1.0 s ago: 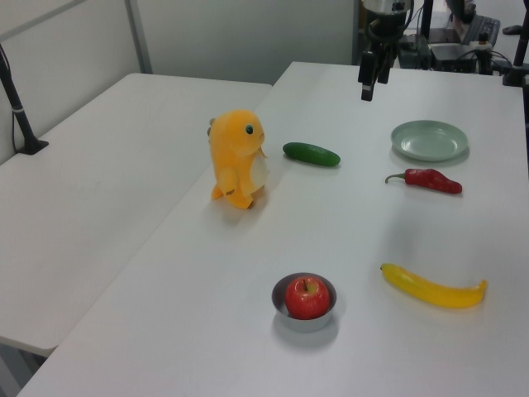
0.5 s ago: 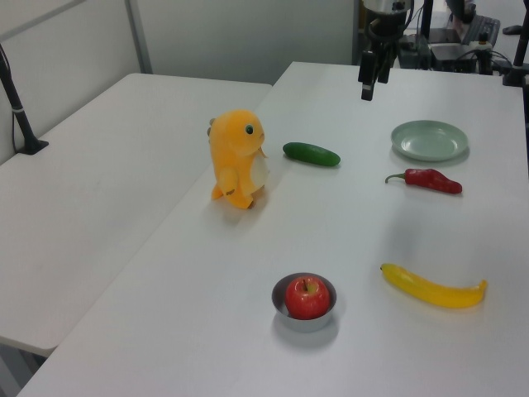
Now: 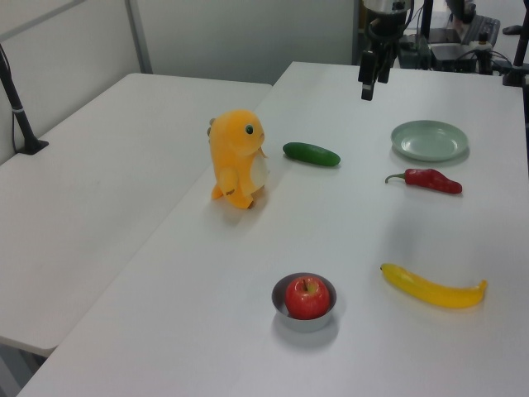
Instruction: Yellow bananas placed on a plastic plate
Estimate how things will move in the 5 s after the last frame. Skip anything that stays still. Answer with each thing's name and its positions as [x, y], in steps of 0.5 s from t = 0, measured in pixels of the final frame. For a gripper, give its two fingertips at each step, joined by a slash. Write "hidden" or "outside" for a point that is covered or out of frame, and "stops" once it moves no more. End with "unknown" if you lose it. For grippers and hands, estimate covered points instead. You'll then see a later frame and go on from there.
gripper: [381, 83]/[366, 99] [381, 83]/[366, 99] [380, 86]/[366, 103] [378, 106]/[366, 124] [398, 160]/[388, 181] [419, 212]/[409, 237] [427, 239]/[414, 264] [427, 256]/[415, 282] [425, 271]/[414, 298] [424, 282]/[417, 302] [423, 290]/[419, 300]

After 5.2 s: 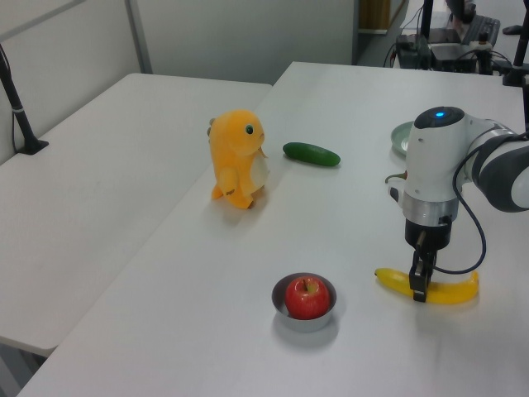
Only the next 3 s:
yellow banana: [427, 289] [417, 274] [400, 231] [392, 180] [399, 142] [422, 131] [432, 144]
gripper: [423, 290]/[419, 299] [413, 278]/[410, 287] [393, 234]/[388, 241] [380, 174]/[374, 180] [390, 142]/[384, 146] [414, 130]/[408, 134] [429, 118]/[417, 127]

